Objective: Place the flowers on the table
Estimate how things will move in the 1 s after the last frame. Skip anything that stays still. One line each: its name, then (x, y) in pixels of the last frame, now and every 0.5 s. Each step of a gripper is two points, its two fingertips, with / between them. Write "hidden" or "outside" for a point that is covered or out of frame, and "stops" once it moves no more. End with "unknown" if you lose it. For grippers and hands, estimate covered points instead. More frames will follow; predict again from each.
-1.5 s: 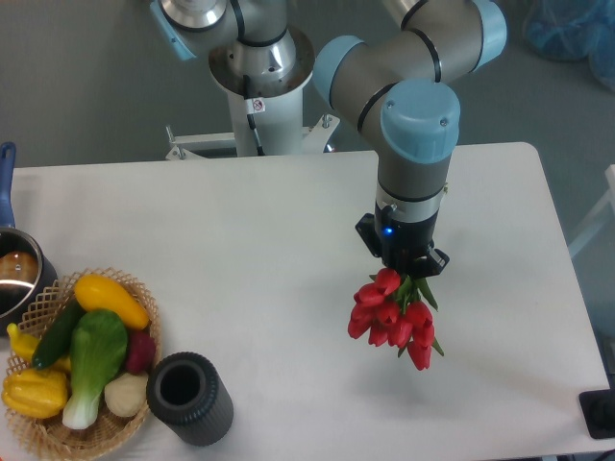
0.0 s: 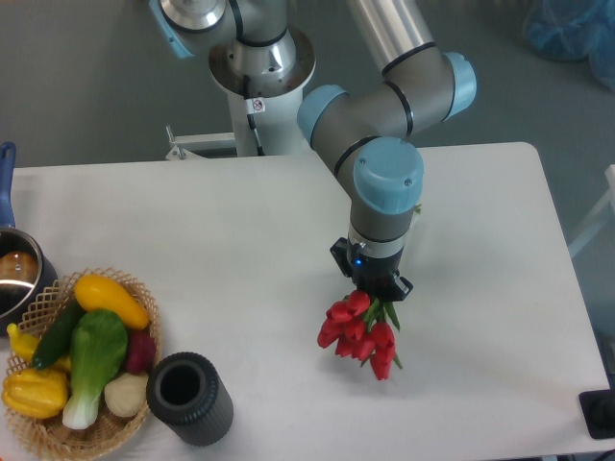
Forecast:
bunch of red tulips: (365, 320) (341, 325) (340, 327)
robot gripper: (366, 297)/(377, 303) (351, 288)/(377, 306) (345, 277)/(395, 310)

